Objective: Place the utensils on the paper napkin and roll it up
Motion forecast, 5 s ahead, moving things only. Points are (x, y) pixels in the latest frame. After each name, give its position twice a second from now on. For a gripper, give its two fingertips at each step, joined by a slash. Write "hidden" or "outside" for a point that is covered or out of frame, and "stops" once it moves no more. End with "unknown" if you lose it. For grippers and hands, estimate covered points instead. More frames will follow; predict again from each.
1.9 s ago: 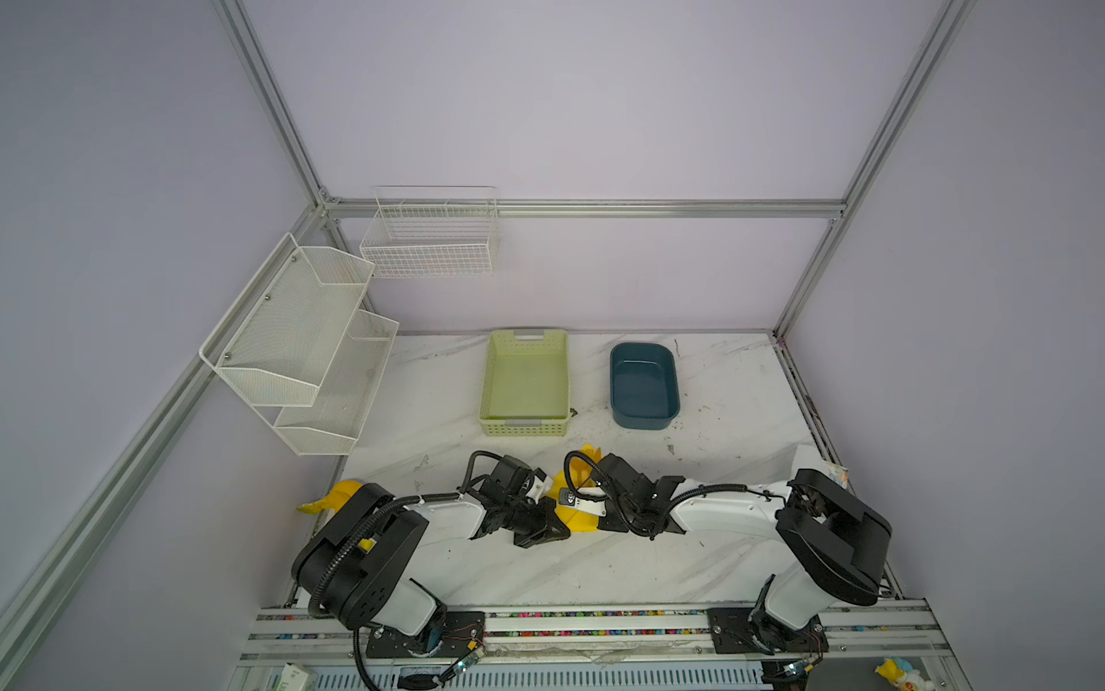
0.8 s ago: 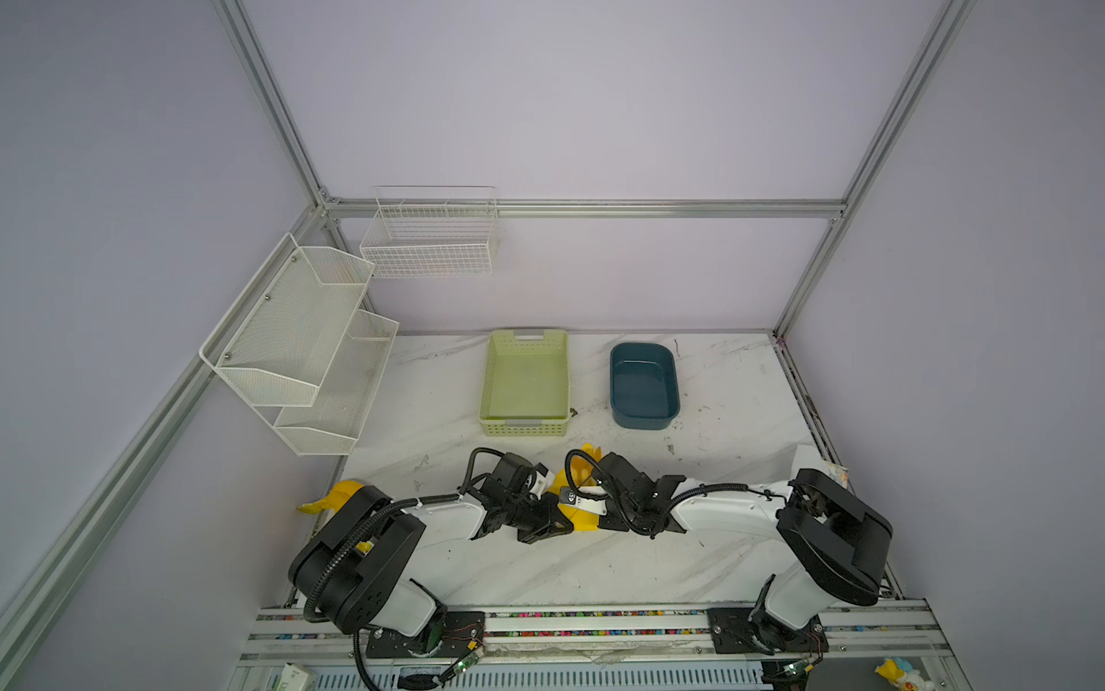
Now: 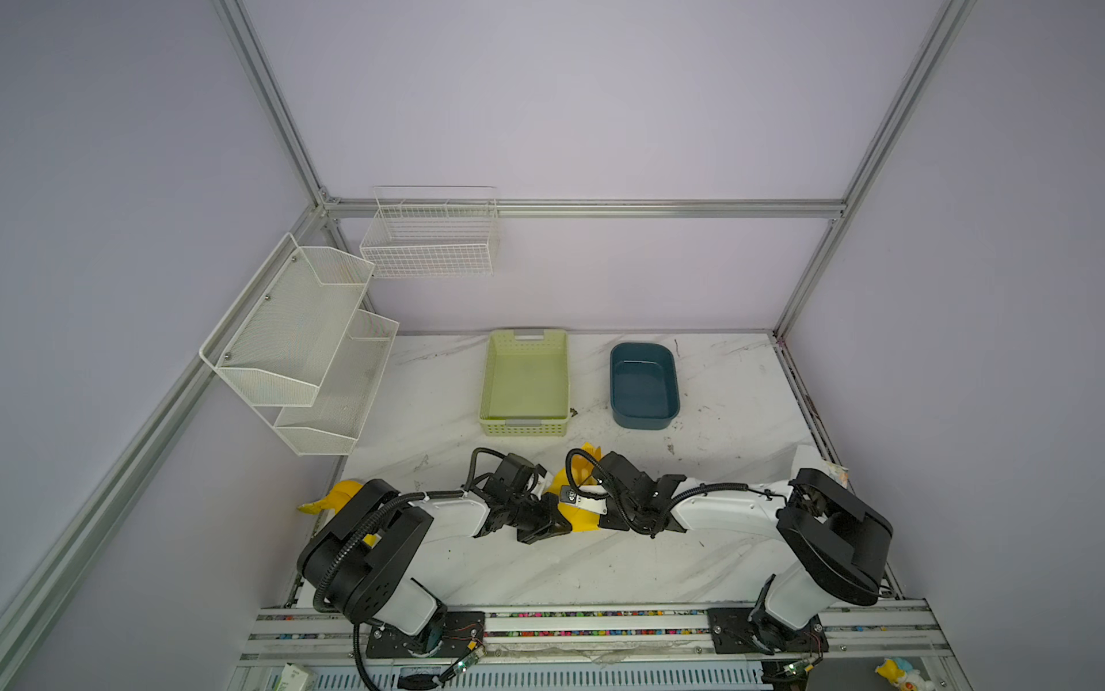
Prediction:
robot's right gripper: (594, 501)/(594, 499) (566, 476)/(576, 460) (570, 503)/(575, 503) (573, 528)/(575, 528) (572, 525)/(573, 525) (573, 520)/(574, 520) (590, 523)/(591, 523) (608, 521)/(608, 521) stops

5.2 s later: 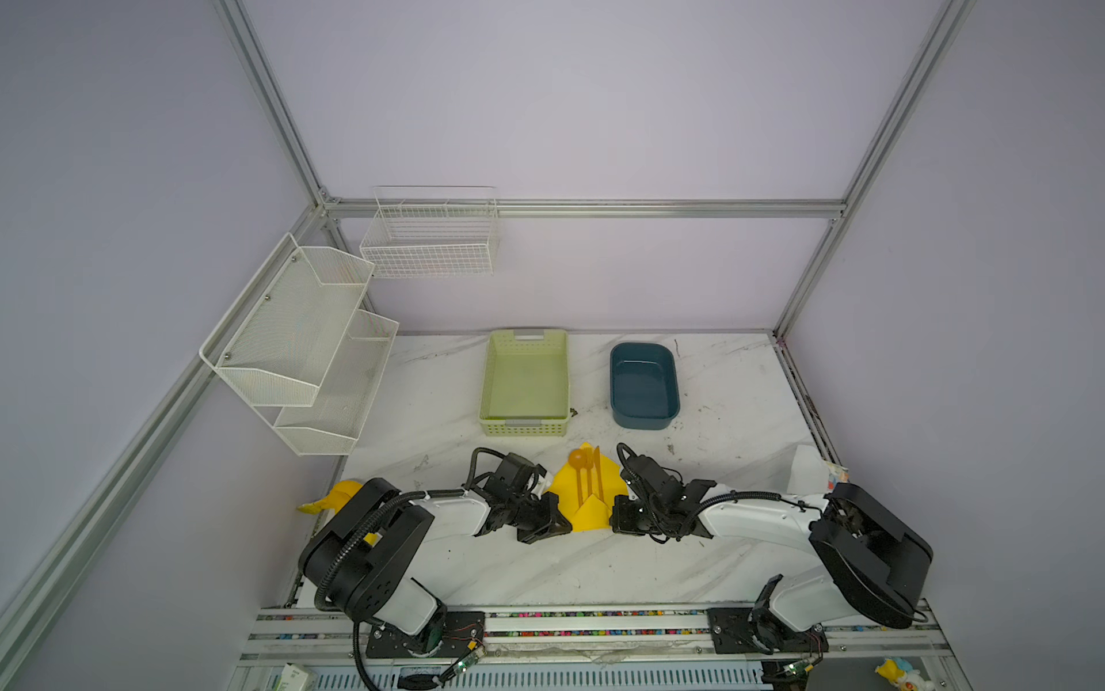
robot's left gripper: (570, 530)/(570, 530) (561, 530)/(561, 530) (561, 512)/(563, 511) (582, 518)/(583, 518) (581, 520)/(582, 520) (581, 520)/(582, 519) (581, 520)/(582, 519) (581, 520)/(581, 519) (581, 520)/(581, 520) (591, 504)/(592, 504) (590, 507)/(590, 507)
robot's right gripper: (612, 521)/(613, 521) (605, 524)/(607, 525) (601, 525)/(603, 526) (601, 525)/(603, 526) (604, 526)/(607, 527) (608, 528)/(611, 529) (614, 528)/(616, 528) (616, 526)/(619, 527) (619, 526)/(622, 527) (617, 527)/(620, 528) (618, 494)/(628, 497)

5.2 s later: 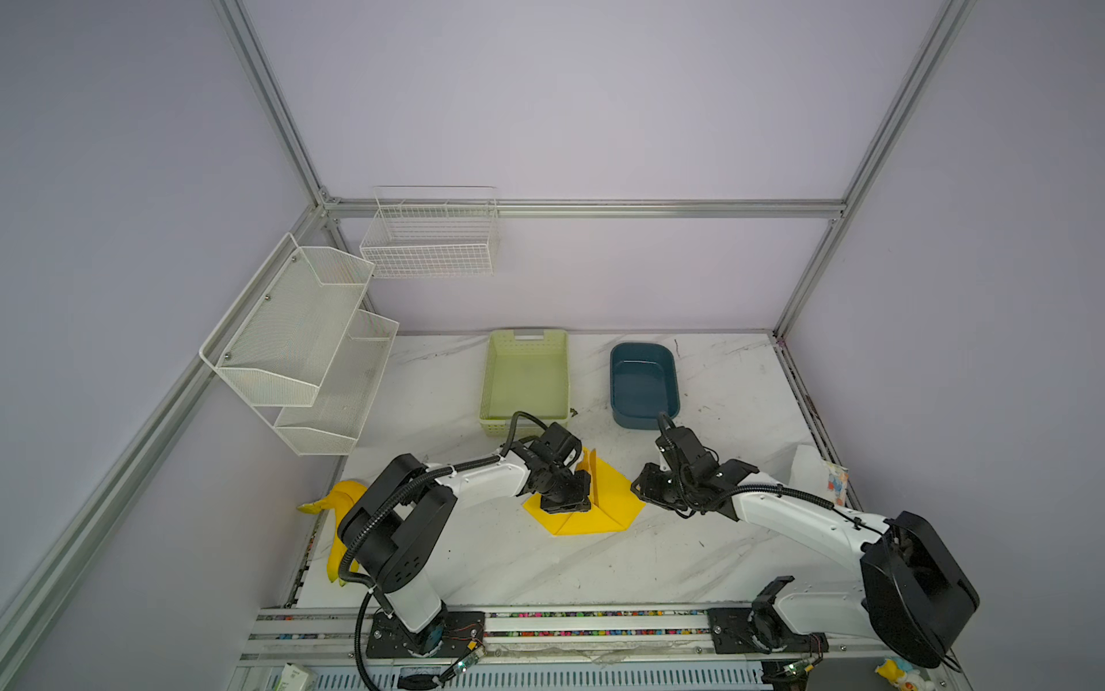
robot's right gripper: (632, 487)/(644, 491) (641, 492)/(656, 497) (624, 492)/(637, 497) (635, 493)/(650, 499) (627, 490)/(641, 495) (615, 490)/(626, 496) (621, 487)/(631, 492) (632, 493)/(634, 494) (630, 489)/(630, 489) (617, 484)/(617, 484) (618, 490)/(619, 490)

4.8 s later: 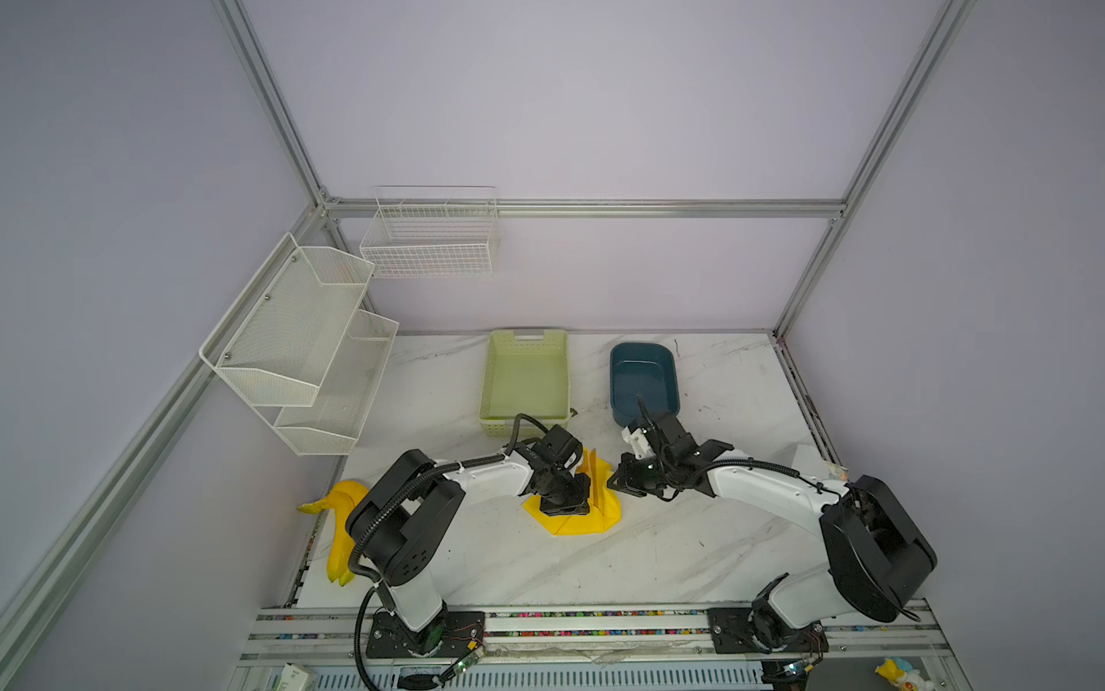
robot's left gripper: (588, 510)/(588, 510) (588, 510)/(588, 510) (588, 511)/(588, 510) (588, 511)/(589, 511) (588, 511)/(588, 511) (588, 511)/(588, 511) (588, 511)/(588, 511) (584, 508)/(585, 508) (577, 510)/(578, 509) (566, 522)/(567, 522) (563, 529)/(564, 529)
robot's right gripper: (609, 485)/(609, 485) (630, 494)/(630, 495) (632, 498)/(633, 498) (634, 500)/(635, 500) (626, 494)/(627, 494) (610, 493)/(611, 493) (592, 491)/(593, 491) (585, 489)/(586, 489) stops

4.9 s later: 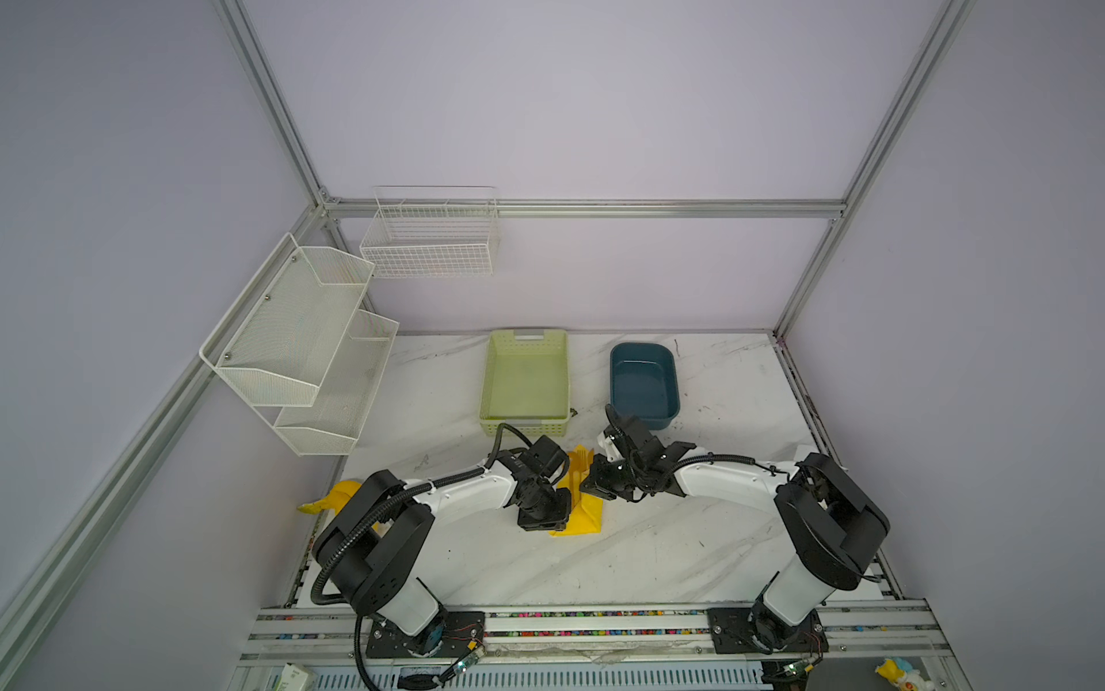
robot's left gripper: (564, 527)/(565, 527) (563, 529)/(564, 529) (563, 529)/(564, 529) (563, 529)/(564, 529) (563, 529)/(564, 529) (563, 529)/(564, 529) (563, 529)/(564, 529) (546, 503)/(547, 502) (542, 499)/(543, 499) (552, 501)/(553, 500) (551, 507)/(551, 507)
robot's right gripper: (580, 489)/(581, 489) (574, 491)/(574, 491) (566, 495)/(566, 495) (561, 500)/(561, 500) (557, 504)/(558, 504) (558, 508)/(559, 509) (556, 508)/(559, 509) (549, 503)/(560, 508) (553, 506)/(559, 509) stops

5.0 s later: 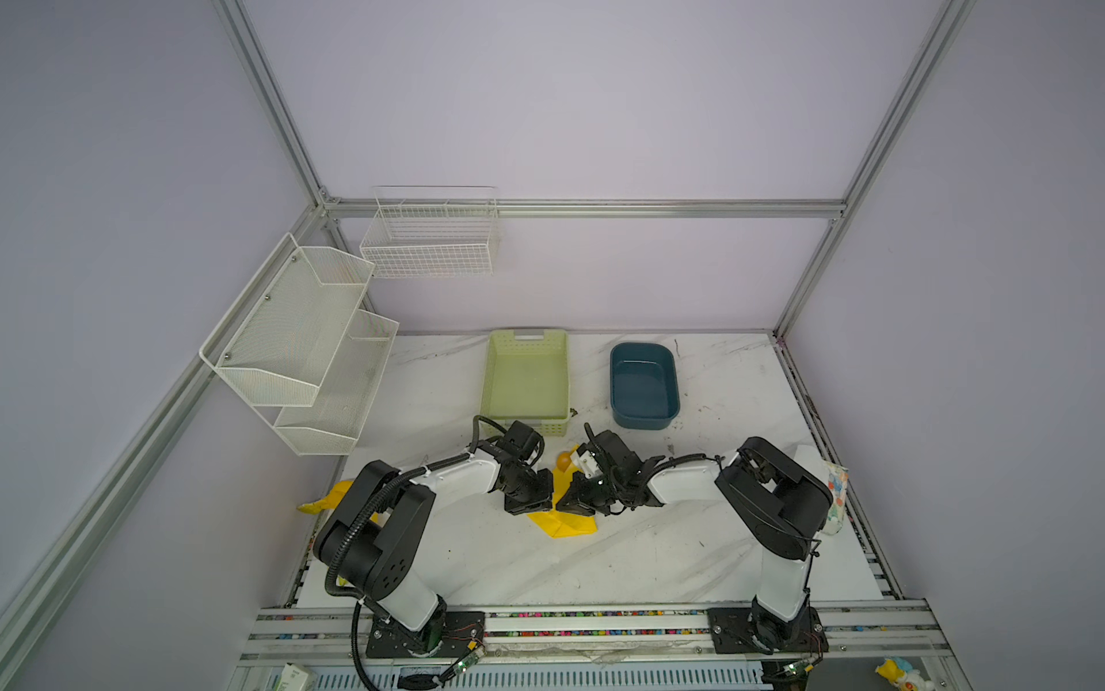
robot's right gripper: (558, 508)/(558, 509) (568, 511)/(569, 512) (576, 524)/(577, 524) (576, 525)/(577, 525) (576, 524)/(577, 525) (579, 519)/(580, 520) (583, 531)/(584, 532) (592, 517)/(593, 517) (600, 517)/(600, 517) (587, 498)/(588, 499) (593, 494)/(594, 495)

